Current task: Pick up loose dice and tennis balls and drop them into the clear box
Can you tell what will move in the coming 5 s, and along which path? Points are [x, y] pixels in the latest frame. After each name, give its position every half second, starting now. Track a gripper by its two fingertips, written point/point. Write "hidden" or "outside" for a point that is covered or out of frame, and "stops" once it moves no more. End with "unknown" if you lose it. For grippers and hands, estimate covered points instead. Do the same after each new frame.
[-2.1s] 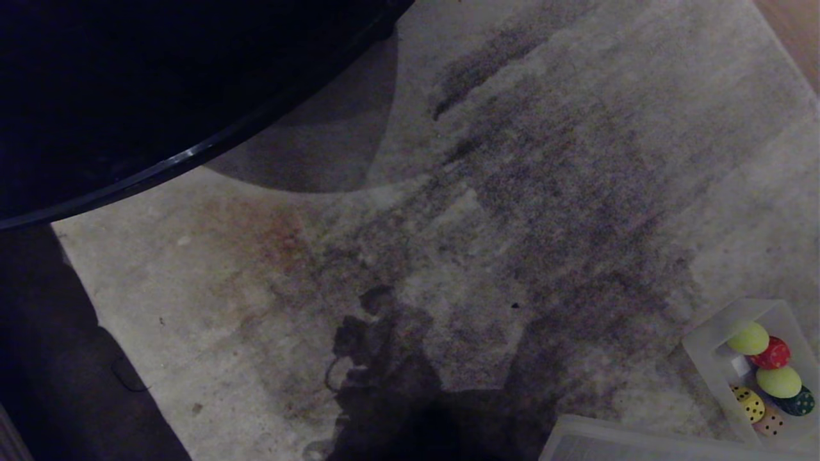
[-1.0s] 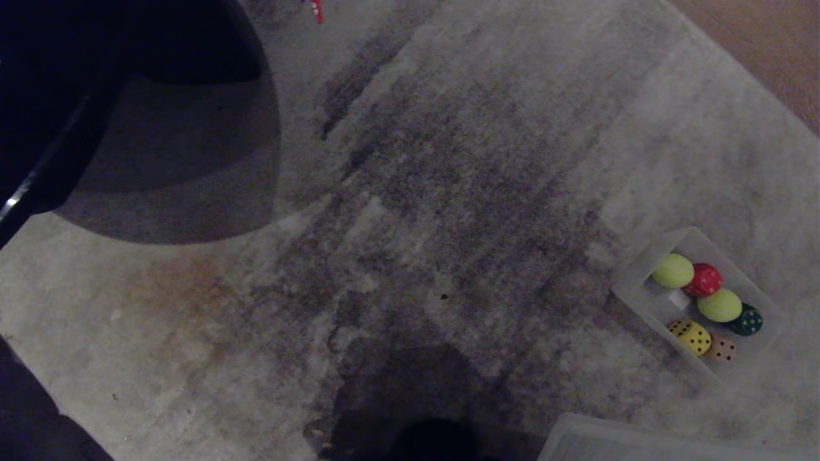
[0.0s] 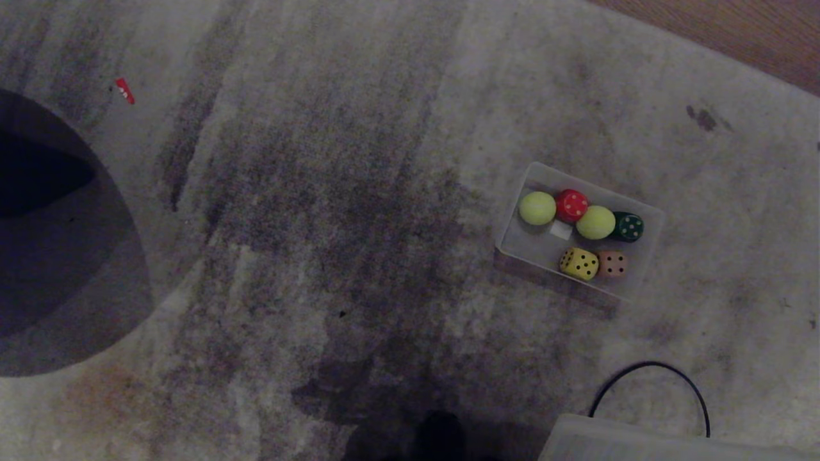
translucent plastic lid: [641, 448] [641, 448] [641, 448] [641, 448] [641, 447] [641, 447] [641, 447] [655, 429] [674, 404] [689, 373] [649, 240]
robot's right gripper: outside outside outside outside outside outside outside outside outside outside [802, 298]/[804, 299]

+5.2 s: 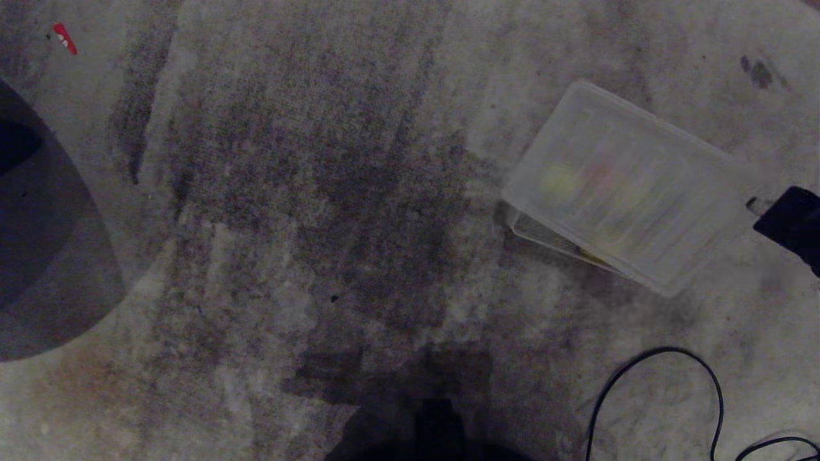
translucent plastic lid: [633, 187] [609, 184] [611, 191] [615, 200] [617, 228] [626, 237] [632, 222] [630, 216] stops
robot's right gripper: [766, 235]/[769, 236] [689, 232]/[690, 233] [705, 233]/[706, 233] [719, 236]/[720, 237] [722, 245]/[723, 246] [726, 255]/[727, 255] [737, 245]/[738, 246] [738, 236]/[739, 236] [724, 233]/[740, 242] [729, 241]/[756, 262] [746, 290]/[760, 296]

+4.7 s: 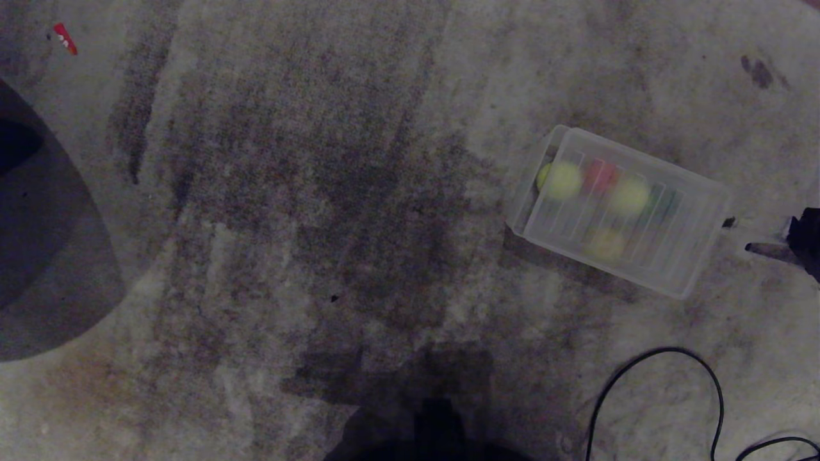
translucent plastic lid: [627, 211] [627, 211] [627, 211] [623, 209] [614, 206] stops
robot's right gripper: [734, 247]/[758, 269] [757, 309]/[758, 309] [738, 290]/[739, 290] [708, 272]/[709, 272] [688, 263]/[689, 263] [701, 282]/[702, 282] [754, 336]/[755, 336] outside outside outside outside

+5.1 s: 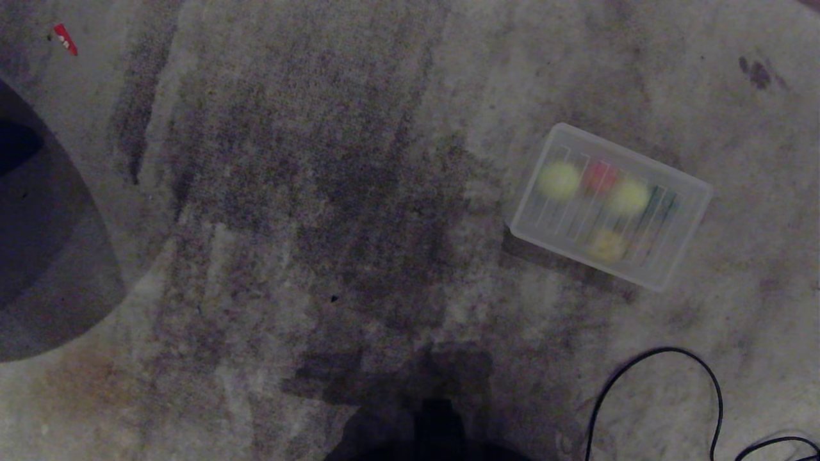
translucent plastic lid: [611, 205] [608, 207] [594, 219] [577, 235] [563, 250] [552, 266] [543, 282] [538, 299] [532, 316] [527, 333] [524, 350]

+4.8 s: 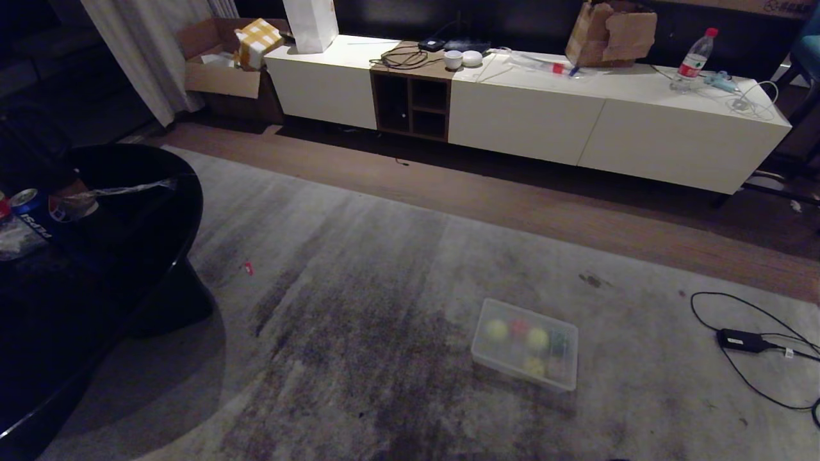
translucent plastic lid: [525, 343] [523, 361] [531, 371] [563, 391] [643, 429] hidden hidden hidden hidden hidden [750, 452]

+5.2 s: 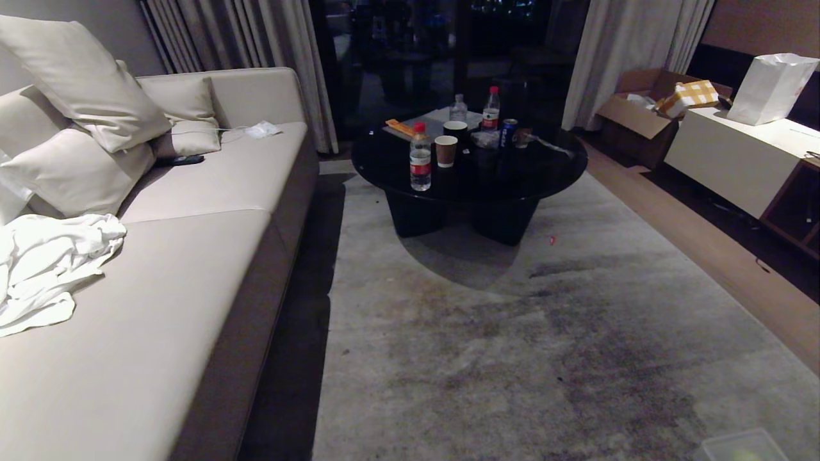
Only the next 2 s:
translucent plastic lid: [750, 452] [736, 436] [717, 412] [712, 403] [712, 403]

